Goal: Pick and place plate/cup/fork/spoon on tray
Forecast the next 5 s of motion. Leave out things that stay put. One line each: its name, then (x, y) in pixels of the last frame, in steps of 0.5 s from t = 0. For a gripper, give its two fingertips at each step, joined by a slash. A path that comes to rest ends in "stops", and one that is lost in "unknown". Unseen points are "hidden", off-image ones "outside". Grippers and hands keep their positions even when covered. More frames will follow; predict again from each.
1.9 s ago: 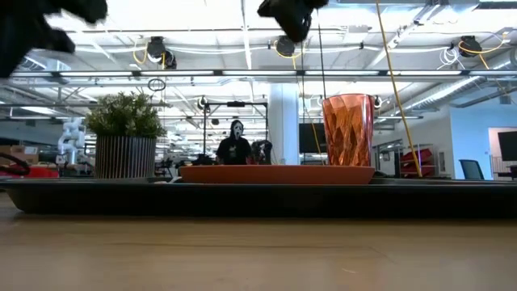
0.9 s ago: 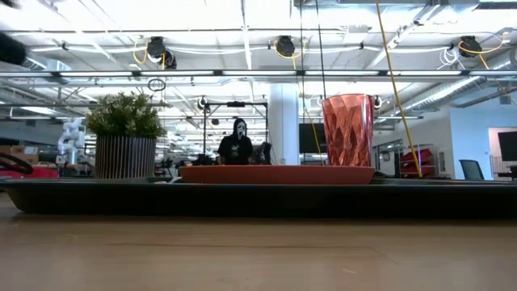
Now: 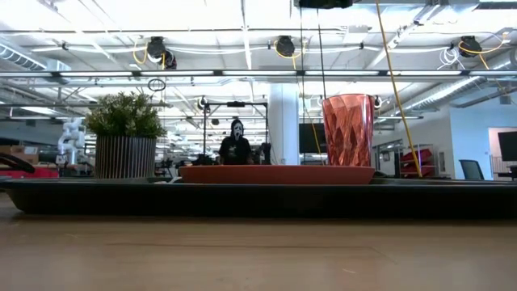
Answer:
metal fork: hidden hidden hidden hidden (71, 155) (143, 160) (149, 167) (156, 175) (165, 181) (179, 181) (180, 180)
robot's left gripper: outside outside outside outside (81, 147)/(80, 147) (150, 155)/(149, 155) (164, 158)/(163, 158) (148, 169)/(147, 169) (164, 194)/(162, 194) (184, 183)/(181, 183) (187, 183)/(183, 183)
robot's right gripper: (298, 2)/(300, 2) (300, 6)/(302, 5) (300, 3)/(302, 3) (300, 2)/(302, 2) (300, 15)/(302, 15) (317, 25)/(319, 24) (320, 13)/(322, 12) (320, 13)/(322, 12) (321, 3)/(323, 2) stops

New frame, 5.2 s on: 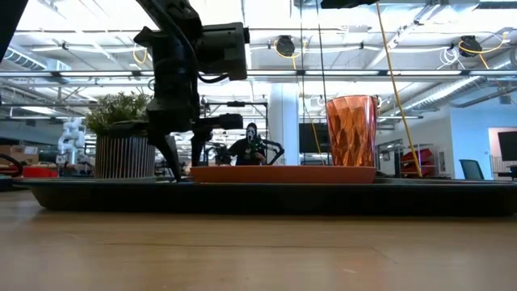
robot's left gripper: (195, 181)/(182, 182) (195, 173)/(177, 175) (185, 171)/(169, 175) (190, 178)/(173, 182) (196, 178)/(181, 182) (201, 176)/(186, 181) (203, 168)/(189, 173) (188, 174)/(170, 177) (200, 173)/(181, 178) (201, 173)/(184, 178) (191, 183)/(179, 185)

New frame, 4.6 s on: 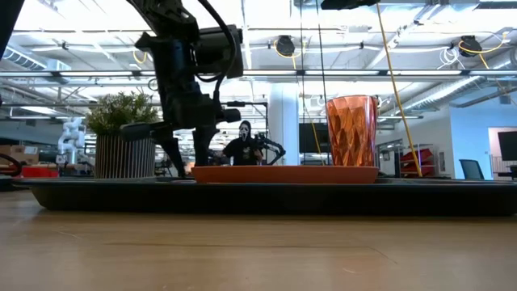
robot's left gripper: (203, 173)/(185, 178) (179, 190)/(173, 191) (170, 178)/(167, 179) (191, 165)/(188, 166) (168, 185)/(165, 186) (169, 184)/(166, 185) (183, 183)/(180, 184) (174, 190)/(171, 191) (170, 192)/(167, 193) (163, 192)/(160, 194) (163, 191)/(160, 192)

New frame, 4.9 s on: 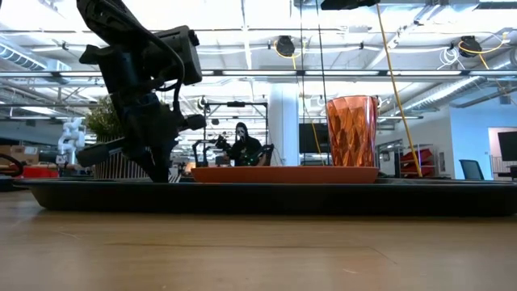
orange plate: (285, 175) (285, 175) (285, 175) (285, 175) (285, 175) (285, 175) (285, 175) (286, 175) (288, 175) (290, 175) (297, 175)
robot's left gripper: (163, 191)/(160, 192) (163, 191)/(160, 192) (162, 191)/(159, 193) (160, 191)/(157, 193) (173, 179)/(170, 180) (193, 172)/(190, 174) (206, 170)/(204, 171) (205, 172)/(202, 173) (205, 172)/(202, 174) (207, 172)/(201, 175) (211, 171)/(196, 178)

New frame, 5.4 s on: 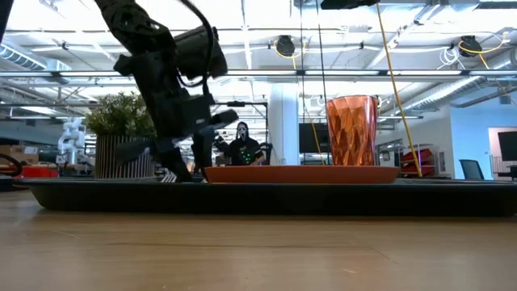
robot's left gripper: (212, 183)/(197, 191) (212, 188)/(197, 196) (202, 193)/(198, 195) (198, 194)/(197, 194) (202, 178)/(201, 178) (195, 160)/(194, 160) (189, 162)/(189, 162) (206, 171)/(203, 171) (206, 172)/(199, 174) (214, 173)/(207, 174) (210, 188)/(202, 189)

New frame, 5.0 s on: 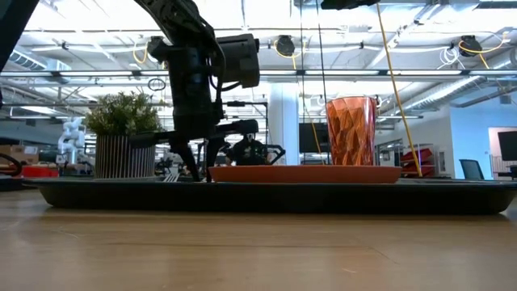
metal spoon: (205, 182) (201, 181) (196, 181) (192, 180) (189, 179) (191, 171) (184, 167) (177, 168) (176, 169) (170, 181) (170, 182)
robot's left gripper: (210, 188)/(202, 189) (201, 189)/(193, 190) (188, 189)/(186, 190) (187, 188)/(187, 188) (183, 187)/(183, 187) (191, 166)/(191, 166) (181, 164)/(181, 164) (167, 161)/(167, 161) (172, 165)/(172, 165) (174, 189)/(169, 190) (187, 188)/(176, 190)

